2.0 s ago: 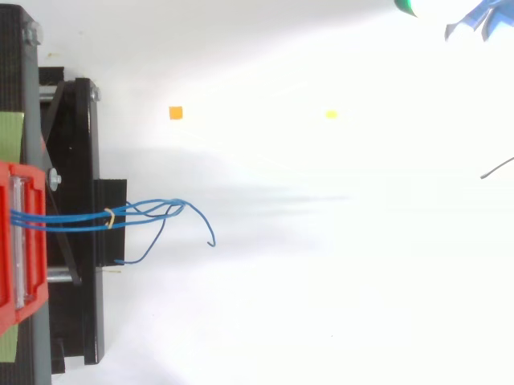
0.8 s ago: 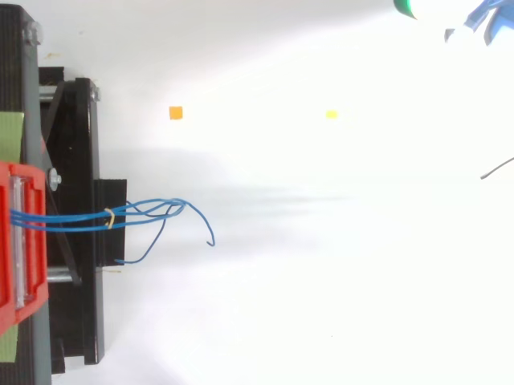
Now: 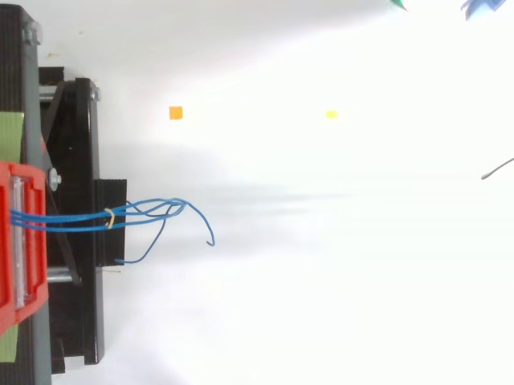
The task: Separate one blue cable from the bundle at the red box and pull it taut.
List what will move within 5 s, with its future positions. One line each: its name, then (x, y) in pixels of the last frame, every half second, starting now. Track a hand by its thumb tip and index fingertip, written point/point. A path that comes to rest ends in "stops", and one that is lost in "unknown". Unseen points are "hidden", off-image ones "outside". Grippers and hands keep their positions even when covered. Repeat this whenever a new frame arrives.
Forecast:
five-fingered robot hand: (512, 42)/(413, 5) (376, 108)/(283, 50) (191, 201)/(138, 123) (164, 227)/(116, 158) (163, 241)/(113, 183) (160, 263)/(104, 208) (162, 280)/(102, 223) (161, 280)/(101, 232) (156, 272)/(99, 236) (149, 267)/(95, 239) (143, 272)/(95, 251)

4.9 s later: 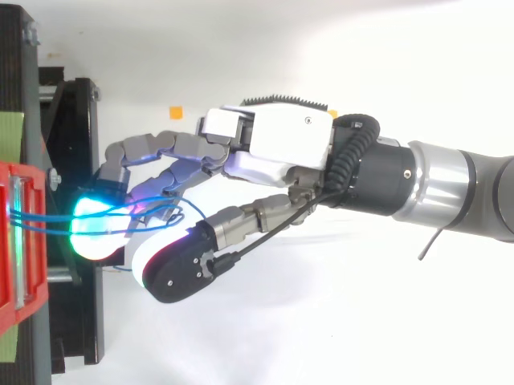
blue cable: (125, 205) (125, 205) (125, 203) (127, 203) (130, 203) (129, 205) (130, 205) (130, 195) (132, 187) (133, 195) (134, 205)
blue cable: (124, 231) (124, 231) (124, 230) (126, 234) (127, 238) (127, 241) (127, 239) (127, 238) (127, 238) (127, 249) (125, 265)
blue cable: (116, 215) (116, 213) (117, 208) (119, 210) (120, 212) (120, 213) (120, 211) (120, 210) (120, 215) (121, 222) (123, 227)
five-fingered robot hand: (143, 273)/(95, 250) (142, 269)/(97, 252) (137, 253)/(98, 247) (130, 259)/(94, 255) (123, 264)/(91, 263) (120, 261)/(89, 265) (119, 265)/(89, 261) (116, 237)/(88, 244) (105, 237)/(84, 240) (107, 256)/(83, 247) (126, 291)/(91, 255)

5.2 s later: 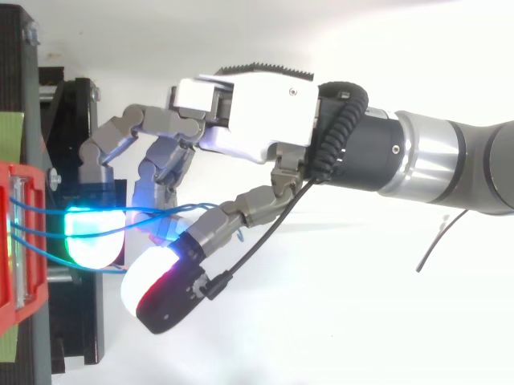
blue cable: (135, 209) (145, 215) (133, 213) (135, 208) (136, 211) (137, 213) (135, 222) (133, 224) (129, 214) (125, 204) (127, 203)
blue cable: (124, 271) (128, 278) (125, 278) (124, 287) (125, 281) (121, 288) (114, 295) (116, 298) (118, 290) (120, 282) (120, 282)
blue cable: (124, 229) (124, 237) (124, 253) (124, 267) (124, 266) (114, 289) (87, 335) (106, 316) (107, 308) (108, 300) (108, 302)
five-fingered robot hand: (134, 305)/(95, 258) (90, 253)/(90, 265) (104, 281)/(93, 266) (118, 293)/(100, 266) (111, 281)/(99, 268) (124, 311)/(93, 271) (133, 326)/(83, 275) (115, 298)/(88, 278) (122, 284)/(100, 264) (130, 269)/(113, 251) (129, 254)/(111, 237)

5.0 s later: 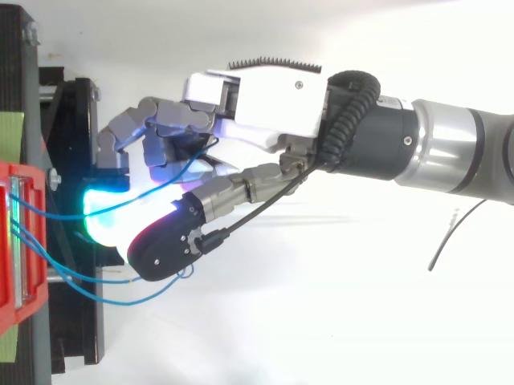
blue cable: (127, 203) (130, 174) (132, 172) (134, 169) (135, 171) (135, 172) (135, 169) (137, 167) (135, 155) (137, 151) (139, 165)
five-fingered robot hand: (129, 254)/(111, 237) (125, 223)/(105, 212) (125, 214)/(112, 206) (125, 204)/(119, 201) (122, 200)/(123, 203) (118, 192)/(124, 207) (120, 195)/(125, 205) (120, 167)/(128, 207) (126, 129)/(132, 176) (130, 110)/(130, 159) (128, 146)/(122, 166)

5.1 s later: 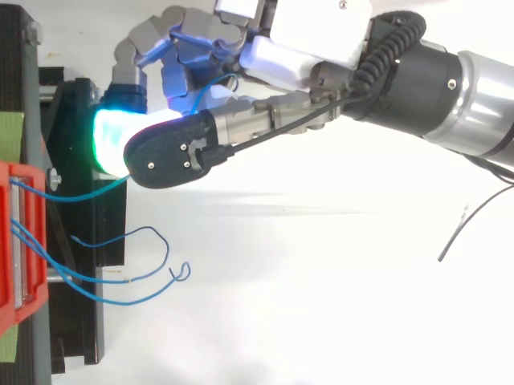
blue cable: (140, 169) (141, 182) (140, 190) (140, 201) (139, 215) (139, 228) (135, 211) (134, 199) (135, 194) (137, 185) (139, 173)
five-fingered robot hand: (127, 156)/(120, 168) (126, 164)/(120, 196) (121, 194)/(117, 204) (120, 216)/(118, 215) (123, 232)/(121, 227) (125, 249)/(124, 240) (130, 257)/(126, 242) (124, 234)/(128, 233) (123, 220)/(128, 227) (123, 197)/(129, 212) (117, 164)/(130, 187)

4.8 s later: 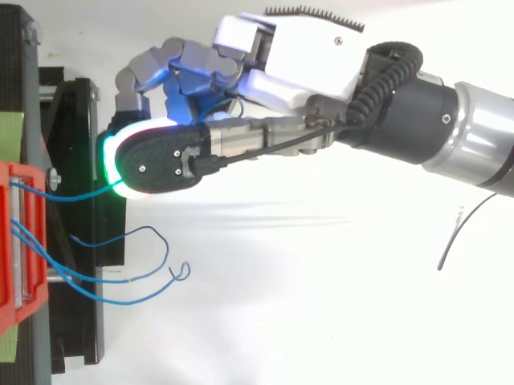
blue cable: (139, 172) (140, 176) (138, 188) (139, 188) (138, 194) (145, 225) (173, 263) (215, 233) (233, 215) (230, 217) (226, 218)
blue cable: (120, 282) (120, 282) (120, 282) (120, 282) (120, 281) (119, 284) (107, 297) (80, 277) (74, 253) (77, 259) (80, 265)
blue cable: (108, 302) (108, 302) (108, 302) (108, 302) (108, 301) (109, 302) (106, 309) (82, 314) (74, 265) (73, 275) (72, 285)
five-fingered robot hand: (117, 160)/(130, 189) (116, 169)/(130, 184) (124, 186)/(126, 198) (125, 208)/(124, 200) (122, 214)/(126, 204) (137, 238)/(145, 231) (198, 268)/(208, 260) (306, 241)/(301, 238) (348, 221)/(339, 217) (345, 227)/(333, 220) (341, 234)/(327, 222)

